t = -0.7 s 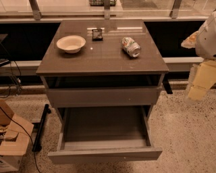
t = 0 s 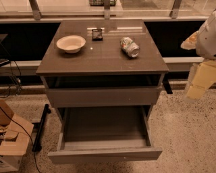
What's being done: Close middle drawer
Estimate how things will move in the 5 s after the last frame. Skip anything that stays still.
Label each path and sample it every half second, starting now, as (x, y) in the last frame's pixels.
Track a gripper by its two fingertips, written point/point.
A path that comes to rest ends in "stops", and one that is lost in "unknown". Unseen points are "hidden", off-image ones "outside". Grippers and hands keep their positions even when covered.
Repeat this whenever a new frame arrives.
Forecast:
robot gripper: (182, 46)/(187, 100) (176, 72)/(179, 96) (168, 95)/(170, 98) (166, 105)/(168, 108) (158, 114)/(159, 118) (148, 129)/(150, 132) (142, 138)/(143, 141) (141, 145)/(142, 148) (139, 149)/(140, 152) (137, 152)/(138, 155) (135, 156)/(137, 159)

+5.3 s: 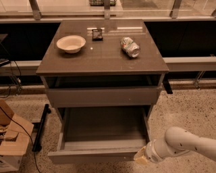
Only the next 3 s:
grey drawer: (105, 135) (105, 133) (105, 130) (105, 128) (105, 125) (105, 122) (105, 118)
robot gripper: (134, 157)/(135, 160) (134, 155)/(135, 158) (133, 152)/(134, 155) (131, 149)/(132, 152) (129, 144)/(130, 146) (128, 142)/(129, 145) (127, 135)/(125, 139)

